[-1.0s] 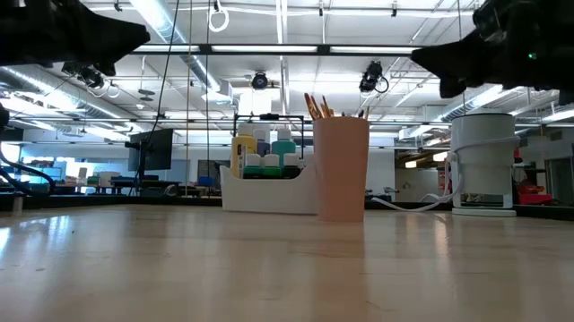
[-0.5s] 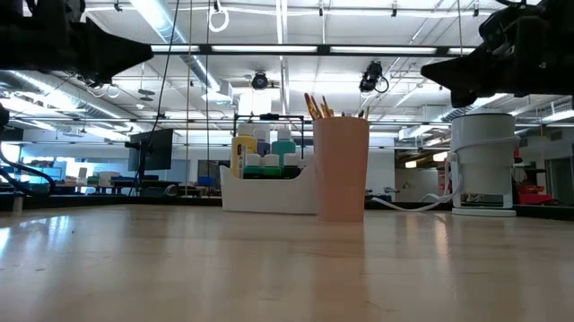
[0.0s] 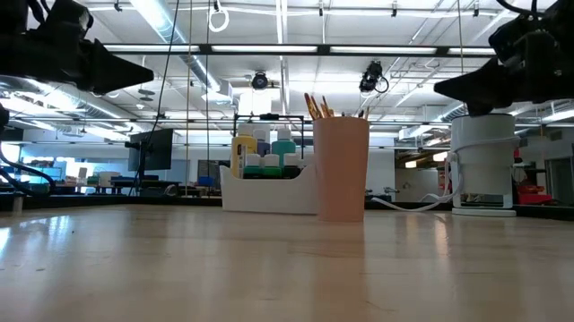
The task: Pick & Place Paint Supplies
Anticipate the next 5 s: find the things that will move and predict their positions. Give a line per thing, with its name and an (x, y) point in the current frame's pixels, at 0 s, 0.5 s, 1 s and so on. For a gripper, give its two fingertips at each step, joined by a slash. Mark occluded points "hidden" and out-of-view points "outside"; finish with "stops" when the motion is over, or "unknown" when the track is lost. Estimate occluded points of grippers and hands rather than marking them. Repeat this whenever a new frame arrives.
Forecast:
robot's left gripper: (153, 77)/(152, 74) (152, 91)/(150, 88) (149, 87)/(145, 84) (141, 79)/(133, 76) (138, 70)/(128, 66) stops
robot's right gripper: (434, 87)/(434, 87) (436, 97)/(436, 97) (439, 115)/(439, 115) stops

